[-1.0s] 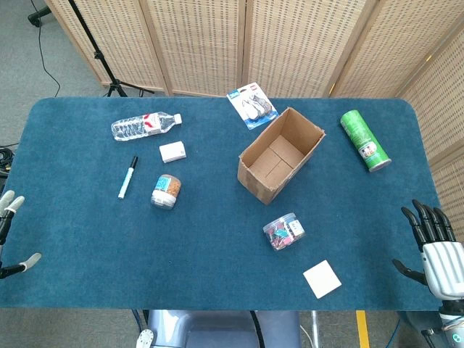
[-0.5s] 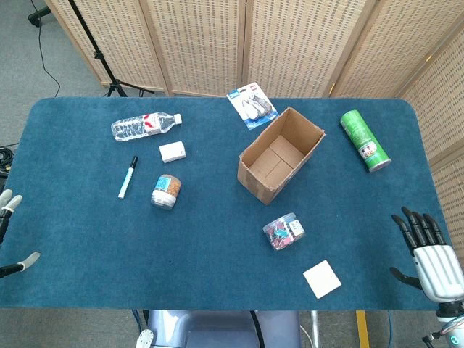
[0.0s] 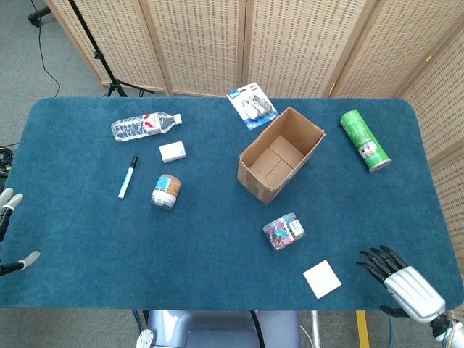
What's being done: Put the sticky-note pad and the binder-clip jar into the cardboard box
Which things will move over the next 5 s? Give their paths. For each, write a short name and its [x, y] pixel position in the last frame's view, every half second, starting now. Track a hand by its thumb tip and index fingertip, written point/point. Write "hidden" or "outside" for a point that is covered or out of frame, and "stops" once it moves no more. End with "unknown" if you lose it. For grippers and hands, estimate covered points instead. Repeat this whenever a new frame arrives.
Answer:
yellow sticky-note pad: [322, 279] [322, 279] [322, 279] [325, 281] [344, 268] [355, 217] [319, 160] [287, 141] [270, 157] stops
right robot hand: [381, 307]/[357, 263] [352, 310]/[320, 274] [340, 302]/[308, 270] [331, 295]/[309, 272] [345, 283]/[327, 256] [348, 231]/[338, 202] [311, 174]/[305, 145] [281, 154]/[274, 126] [284, 159]/[269, 106] [304, 189]/[280, 138] [324, 248]/[293, 216]

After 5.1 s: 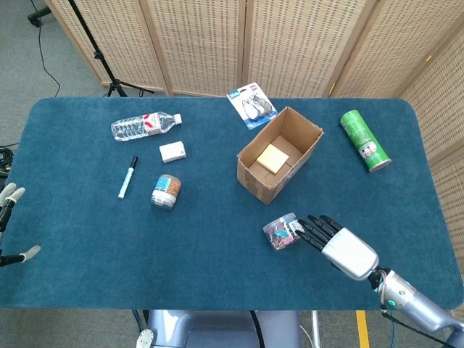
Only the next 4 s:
clear binder-clip jar: [283, 231] [283, 231] [283, 231] [286, 232] [338, 192] [315, 153] [283, 138] [277, 148] [268, 167]
right robot hand: [328, 260]/[296, 231] [299, 249]/[269, 226] [286, 242]/[262, 223] [292, 241]/[269, 220] [344, 207]/[325, 174] [321, 170]/[305, 133] [288, 154]/[274, 119] [288, 153]/[273, 113] [289, 155]/[270, 108]

